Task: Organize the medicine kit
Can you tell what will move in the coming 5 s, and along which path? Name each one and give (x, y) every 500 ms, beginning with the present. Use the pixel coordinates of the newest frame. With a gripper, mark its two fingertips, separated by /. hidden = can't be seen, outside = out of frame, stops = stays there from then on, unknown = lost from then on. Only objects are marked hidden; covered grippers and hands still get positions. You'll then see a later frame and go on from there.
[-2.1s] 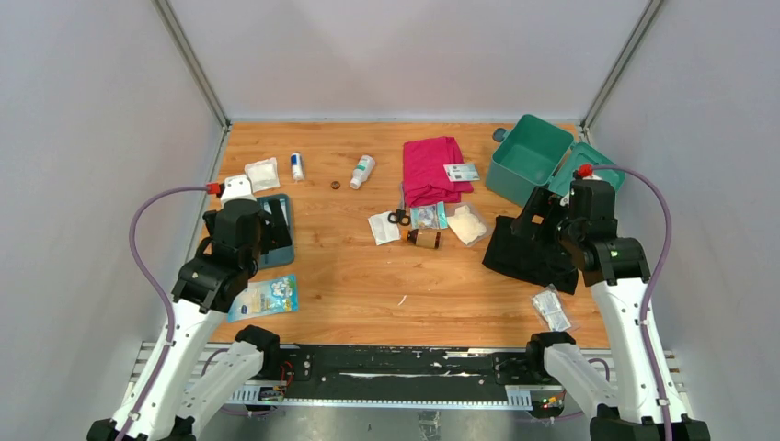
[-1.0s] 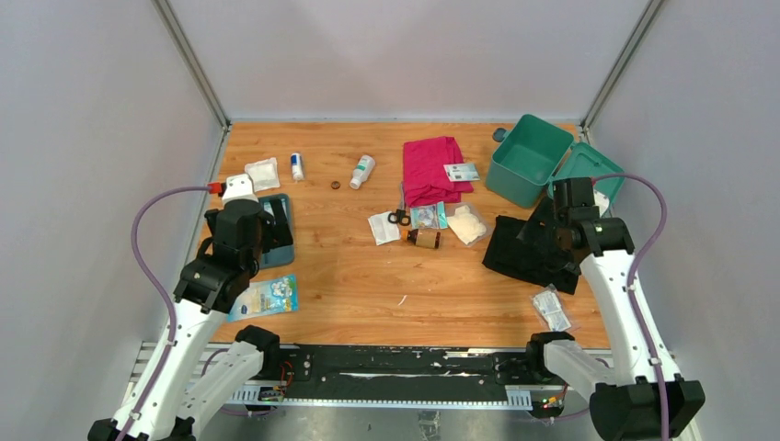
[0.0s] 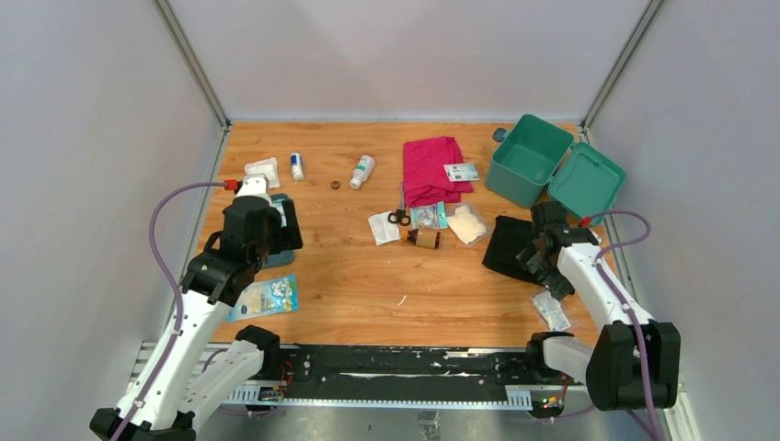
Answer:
small clear bag of white sachets: (551, 309) (551, 311) (551, 309) (541, 299) (526, 292) (521, 302) (514, 304) (507, 302) (493, 302) (457, 302) (420, 303)
black fabric pouch: (530, 255) (530, 255) (531, 258) (525, 254) (515, 253) (513, 257) stops
robot's right gripper: (531, 269)/(556, 293) (534, 281)/(555, 305) (542, 291)/(550, 301) (534, 287)/(534, 287) (525, 274)/(525, 274) (513, 285)/(516, 288) (503, 281)/(515, 291) (500, 282)/(508, 288) (485, 290)/(485, 290) (439, 292)/(439, 292) (403, 289)/(420, 285)

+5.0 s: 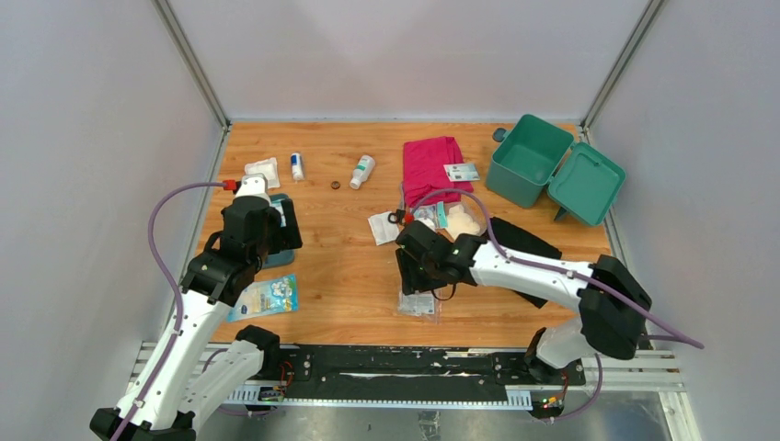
small clear bag of white sachets: (418, 303) (418, 303) (416, 304) (412, 303) (431, 276) (489, 196) (522, 158) (533, 166) (540, 174) hidden hidden
robot's left gripper: (258, 232)/(295, 227) (276, 231)/(313, 228) (310, 260)/(340, 257) (312, 259)/(342, 255) (295, 234)/(329, 232) (272, 226)/(310, 226) (279, 231)/(316, 234) stops
robot's right gripper: (404, 288)/(422, 284) (433, 290)/(457, 286) (427, 294)/(447, 294) (429, 295)/(430, 295) (444, 258)/(444, 258) (506, 187)/(506, 187) (534, 141)/(534, 141) (553, 146)/(562, 150) (531, 150)/(548, 158) (463, 196)/(482, 195) (461, 217)/(481, 213)

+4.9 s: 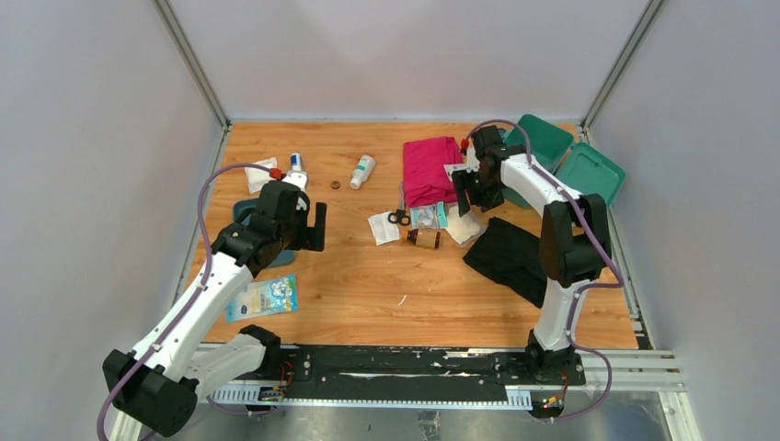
clear bag of cream gloves: (463, 224) (464, 224) (468, 212) (500, 159) (538, 152) (522, 162) hidden hidden (519, 164) stops
robot's left gripper: (284, 232)/(321, 236) (286, 232)/(323, 236) (287, 233)/(324, 237) (287, 233)/(324, 237) (287, 233)/(324, 237) (287, 232)/(324, 237) (287, 232)/(324, 237) (287, 232)/(324, 237) (297, 223)/(333, 222) (313, 219)/(346, 215) (311, 221)/(344, 218)
robot's right gripper: (460, 214)/(481, 211) (465, 222)/(478, 220) (472, 216)/(472, 216) (513, 159)/(513, 159) (556, 148)/(556, 148) (543, 141)/(557, 150) (485, 146)/(502, 150) (443, 190)/(462, 191) (438, 207)/(455, 207) (434, 217)/(448, 217) (432, 213)/(436, 213)

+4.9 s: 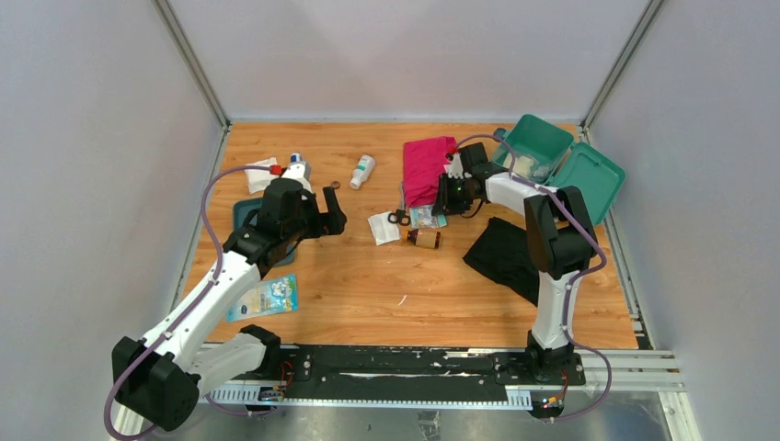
small teal-edged packet: (428, 217) (435, 199) (484, 165) (523, 160) (536, 167) stops
robot's left gripper: (312, 221)/(345, 217) (298, 219)/(333, 217) (282, 227)/(319, 228) (283, 229)/(320, 231) (284, 230)/(321, 232) (284, 230)/(321, 232) (285, 231)/(322, 233) (286, 231)/(323, 234) (295, 233)/(331, 232) (339, 235)/(364, 225) (359, 237)/(378, 229)
robot's right gripper: (432, 214)/(437, 214) (436, 194)/(436, 194) (480, 156)/(480, 156) (536, 137)/(536, 137) (551, 143)/(559, 145) (516, 136)/(531, 139) (448, 148)/(466, 145) (411, 186)/(428, 181) (397, 221)/(412, 218) (431, 218)/(449, 215) (447, 235)/(465, 232)

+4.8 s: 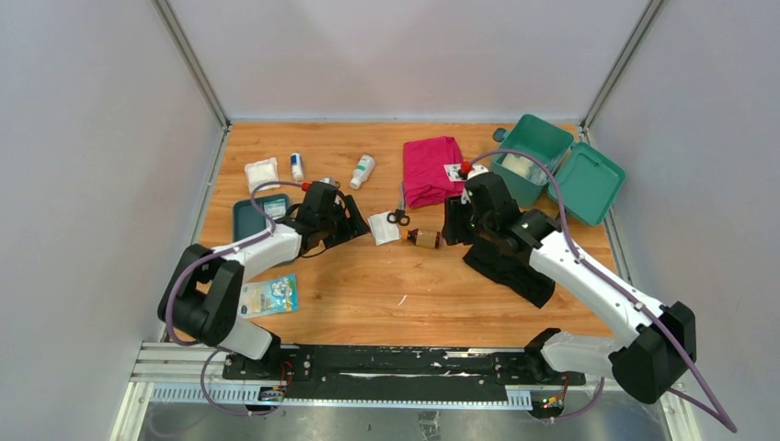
white bottle with green label: (362, 172) (362, 172) (362, 172) (361, 174) (360, 178) (368, 173) (380, 191) (385, 216) (386, 221) (387, 226) (439, 203)
robot's left gripper: (349, 238)/(369, 229) (356, 223)/(377, 216) (339, 156)/(368, 156) (347, 167)/(374, 172) (355, 174)/(370, 177) (358, 177)/(373, 179) (378, 208)/(392, 211) (379, 229)/(391, 231) (381, 232)/(393, 234) (382, 233)/(395, 237) (365, 226)/(391, 234)
robot's right gripper: (444, 232)/(462, 229) (450, 241)/(468, 237) (454, 242)/(473, 238) (454, 246)/(473, 241) (454, 248)/(473, 243) (454, 245)/(473, 242) (429, 221)/(445, 230) (404, 219)/(417, 230) (386, 216)/(400, 227) (382, 217)/(390, 223) (431, 189)/(444, 194)

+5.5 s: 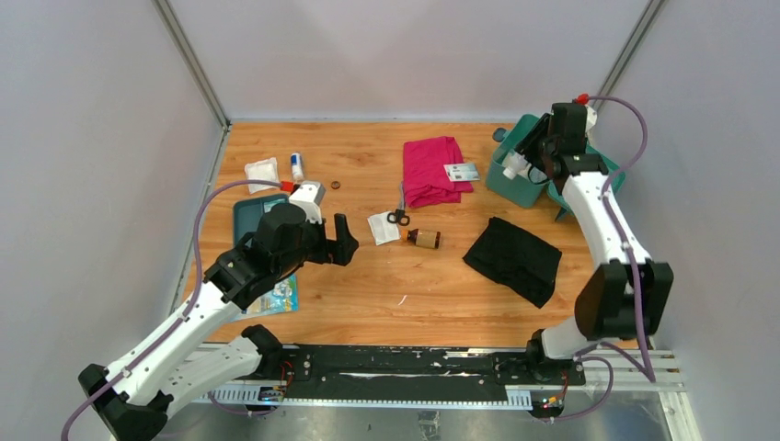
large light-blue printed packet: (263, 297) (263, 297) (263, 297) (263, 297) (263, 297) (263, 297) (272, 296) (304, 289) (341, 280) stops
robot's left gripper: (323, 236)/(357, 242) (317, 250)/(351, 254) (305, 249)/(341, 249) (287, 265)/(324, 259) (274, 278)/(307, 269) (280, 293)/(307, 286) (300, 284)/(307, 282) (332, 281)/(333, 280) (406, 302)/(409, 303) (360, 291)/(377, 289) (323, 299)/(341, 289)
robot's right gripper: (520, 145)/(533, 155) (527, 132)/(538, 141) (518, 140)/(540, 156) (534, 113)/(560, 129) (460, 187)/(487, 192) (464, 215)/(491, 220) (465, 216)/(492, 221) (466, 216)/(492, 222) (478, 218)/(506, 224) (476, 220)/(503, 225) (471, 222)/(498, 227)

